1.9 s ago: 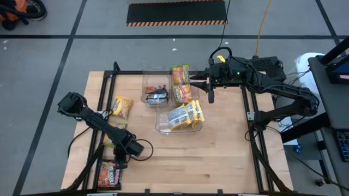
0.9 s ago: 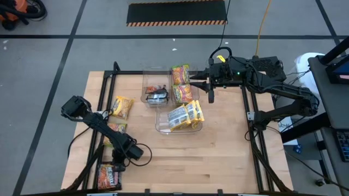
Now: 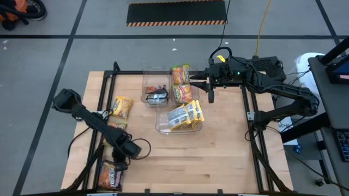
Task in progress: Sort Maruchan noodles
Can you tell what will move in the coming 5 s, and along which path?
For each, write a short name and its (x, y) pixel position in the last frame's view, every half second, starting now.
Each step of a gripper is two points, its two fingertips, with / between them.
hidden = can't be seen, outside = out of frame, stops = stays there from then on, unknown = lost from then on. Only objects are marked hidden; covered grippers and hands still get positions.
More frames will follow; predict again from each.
black and orange noodle packet: (111, 176) (123, 166) (128, 164) (129, 163) (132, 162) (136, 161) (141, 160) (143, 157) (142, 158) (140, 158) (139, 161)
robot's left gripper: (118, 164)/(118, 164) (127, 158)/(127, 158) (130, 156)/(130, 156) (131, 154)/(131, 154) (132, 153)/(132, 153) (138, 155)/(138, 155) (139, 155)/(139, 155) stops
robot's right gripper: (190, 82)/(190, 78) (190, 82)/(190, 78) (181, 102)/(181, 98) (166, 128)/(165, 124) (155, 151)/(154, 147) (152, 154)/(152, 150) (150, 154)/(150, 150) (146, 152)/(146, 148) (145, 155)/(144, 151) (141, 156)/(140, 154) (141, 157)/(141, 157)

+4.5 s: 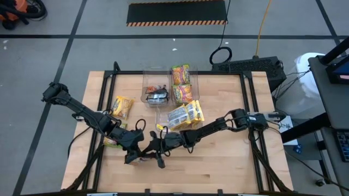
black and orange noodle packet: (140, 158) (139, 161) (139, 162) (141, 156) (143, 134) (145, 109) (146, 91) (151, 77) (150, 72) (150, 70) (147, 72)
robot's left gripper: (142, 155)/(142, 155) (142, 155)/(142, 155) (137, 151)/(137, 151) (132, 152)/(132, 152) (126, 158)/(126, 158) (122, 160)/(122, 160) stops
robot's right gripper: (141, 156)/(140, 154) (141, 157)/(141, 157) (141, 156)/(141, 156) (142, 152)/(142, 152) (144, 130)/(144, 130) (146, 107)/(146, 107) (148, 88)/(148, 88) (152, 72)/(152, 72) (153, 62)/(153, 62) (152, 62)/(152, 62) (142, 62)/(142, 62)

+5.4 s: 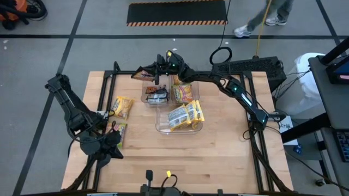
black and orange noodle packet: (144, 75) (144, 79) (146, 79) (149, 77) (150, 80) stops
robot's left gripper: (123, 158)/(123, 158) (123, 158)/(123, 158) (123, 158)/(123, 158) (123, 158)/(123, 158) (123, 158)/(123, 158) (123, 158)/(123, 158) (123, 158)/(123, 158) (123, 158)/(123, 158) (121, 152)/(121, 152) (119, 151)/(119, 152) (115, 155)/(115, 156)
robot's right gripper: (143, 68)/(143, 68) (143, 76)/(143, 76) (145, 78)/(145, 78) (149, 74)/(149, 74) (153, 73)/(153, 73) (160, 82)/(160, 82) (160, 83)/(160, 83) (160, 80)/(160, 79) (169, 78)/(169, 75) (200, 82)/(199, 77) (216, 91)/(215, 86)

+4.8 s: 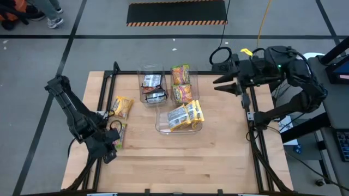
robot's left gripper: (116, 151)/(116, 151) (115, 159)/(115, 159) (115, 158)/(115, 159) (115, 150)/(116, 153) (114, 147)/(115, 151) (115, 147)/(115, 150) (114, 144)/(114, 147) (115, 145)/(116, 148) (114, 142)/(115, 144) (116, 144)/(116, 144) (118, 148)/(118, 148)
robot's right gripper: (214, 88)/(213, 83) (216, 92)/(215, 87) (215, 93)/(214, 88) (216, 99)/(215, 94) (217, 104)/(216, 98) stops

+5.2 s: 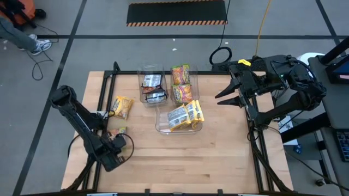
green and pink noodle packet: (116, 136) (121, 137) (125, 136) (129, 130) (133, 126) (137, 121) (145, 110) (153, 99) (160, 86) (168, 75) (179, 71)
robot's left gripper: (120, 149)/(120, 149) (116, 139)/(116, 139) (118, 133)/(118, 133) (123, 128)/(123, 128) (125, 124)/(125, 124) (128, 119)/(128, 119) (132, 107)/(132, 107) (145, 95)/(145, 95) (154, 79)/(154, 79) (158, 65)/(158, 65) (173, 63)/(173, 63)
robot's right gripper: (218, 104)/(216, 99) (214, 107)/(212, 102) (202, 113)/(201, 109) (204, 113)/(202, 109) (206, 112)/(204, 108) (208, 112)/(206, 107) (210, 112)/(209, 107) (220, 102)/(219, 97) (230, 97)/(229, 92) (231, 92)/(231, 87) (231, 89)/(231, 85)

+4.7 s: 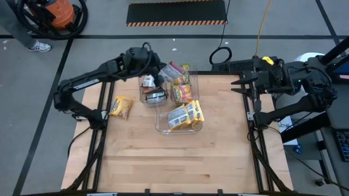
green and pink noodle packet: (171, 72) (184, 71) (183, 70) (181, 72) stops
robot's left gripper: (165, 64)/(165, 64) (178, 63)/(178, 63) (180, 62)/(180, 62) (175, 64)/(175, 64) (176, 71)/(176, 71) (175, 71)/(175, 71) (177, 71)/(177, 71) (176, 67)/(176, 68) (175, 67)/(176, 68) (173, 64)/(173, 64) (175, 62)/(175, 63)

